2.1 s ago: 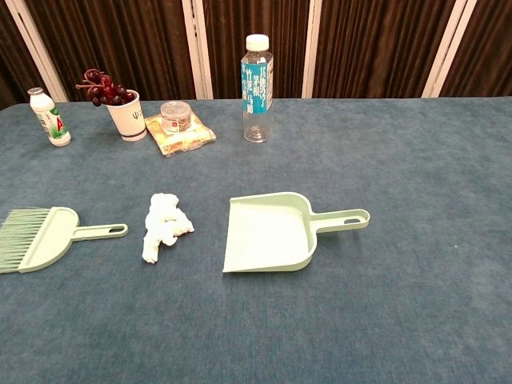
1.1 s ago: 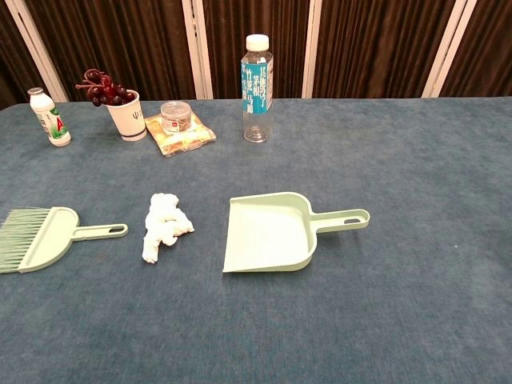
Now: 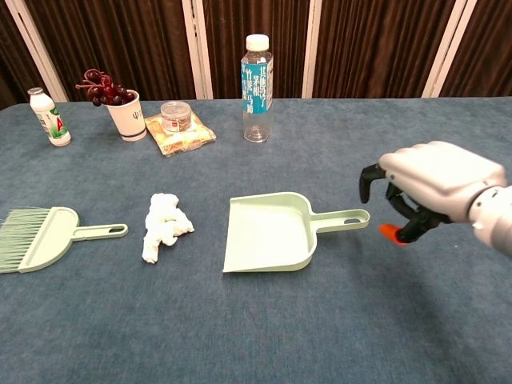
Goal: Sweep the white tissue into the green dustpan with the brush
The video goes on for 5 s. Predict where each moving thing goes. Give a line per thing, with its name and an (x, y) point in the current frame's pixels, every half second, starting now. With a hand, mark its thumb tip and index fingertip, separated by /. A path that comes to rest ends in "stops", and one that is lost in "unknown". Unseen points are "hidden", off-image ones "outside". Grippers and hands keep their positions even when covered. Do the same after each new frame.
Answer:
green dustpan: (283, 230) (283, 230) (283, 230) (283, 230) (286, 226) (292, 218) (297, 212) (300, 217) (306, 220) stops
left robot hand: outside outside outside outside outside outside (0, 196)/(28, 155) (44, 215)/(66, 186) (75, 234)/(91, 208) (84, 240)/(95, 222) (83, 242)/(94, 226)
right robot hand: (381, 228)/(364, 202) (362, 223)/(348, 198) (357, 232)/(345, 207) (352, 236)/(342, 212) (349, 232)/(343, 213) (356, 222)/(350, 202) (362, 215)/(355, 196) (364, 217)/(356, 198) (370, 214)/(361, 197) stops

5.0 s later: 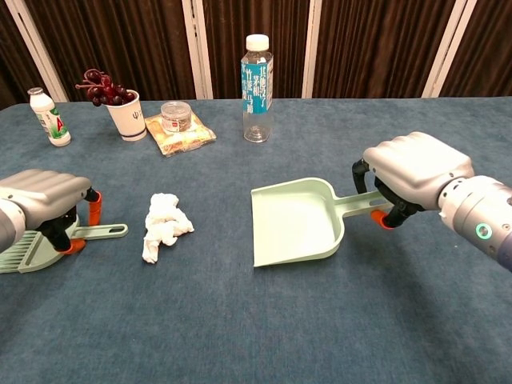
green dustpan: (308, 219) (309, 220) (309, 224) (299, 225) (302, 226) (304, 225) (301, 227) (301, 228) (307, 229) stops
green hand brush: (46, 238) (57, 232) (78, 219) (107, 211) (167, 214) (224, 201) (236, 169) (188, 159) (200, 187) (250, 194) (290, 184)
long twisted white tissue: (158, 226) (158, 226) (158, 226) (158, 226) (167, 226) (206, 228) (216, 222) (201, 228) (208, 231) (238, 236) (282, 231)
crumpled white tissue wad: (174, 226) (174, 226) (174, 226) (174, 226) (185, 229) (231, 240) (246, 236) (241, 236) (245, 236) (265, 238) (309, 241)
left robot hand: (83, 242)/(94, 226) (93, 235)/(100, 219) (110, 217)/(118, 199) (134, 204)/(140, 183) (194, 204)/(197, 183) (248, 189)/(248, 166) (254, 154)/(253, 130) (201, 143)/(207, 124) (212, 175)/(216, 156) (267, 181)/(265, 155) (308, 169)/(305, 144)
right robot hand: (373, 213)/(362, 195) (373, 219)/(364, 201) (373, 222)/(364, 203) (364, 222)/(355, 202) (367, 221)/(358, 202) (368, 221)/(360, 202) (367, 221)/(358, 203) (367, 224)/(359, 204) (372, 226)/(363, 207) stops

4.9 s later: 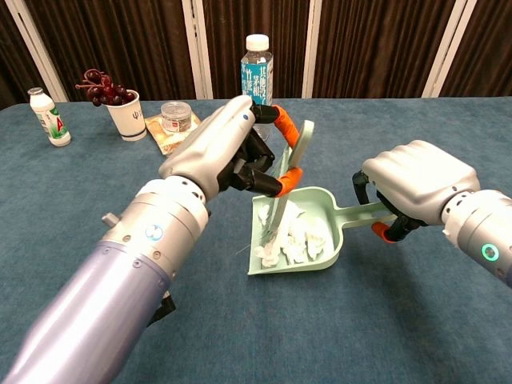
green dustpan: (308, 229) (308, 229) (308, 226) (314, 204) (338, 194) (343, 192) stops
green hand brush: (282, 187) (312, 169) (296, 136) (261, 82) (235, 62) (200, 83) (154, 167) (130, 224) (146, 256) stops
long twisted white tissue: (277, 232) (296, 228) (294, 222) (303, 192) (327, 174) (332, 170) stops
crumpled white tissue wad: (306, 241) (319, 243) (317, 238) (320, 210) (339, 192) (342, 189) stops
left robot hand: (300, 171)/(297, 146) (329, 157)/(326, 132) (310, 125)/(312, 102) (272, 71)/(278, 46) (243, 43)/(248, 18) (203, 72)/(212, 49) (145, 163)/(162, 141) (115, 206)/(146, 154) (92, 182)/(142, 84) (0, 212)/(54, 99) outside
right robot hand: (374, 226)/(365, 206) (374, 227)/(365, 207) (374, 228)/(362, 202) (378, 226)/(347, 175) (381, 223)/(345, 166) (408, 201)/(370, 142) (424, 192)/(386, 133) (439, 184)/(402, 124) (456, 172)/(420, 112) outside outside

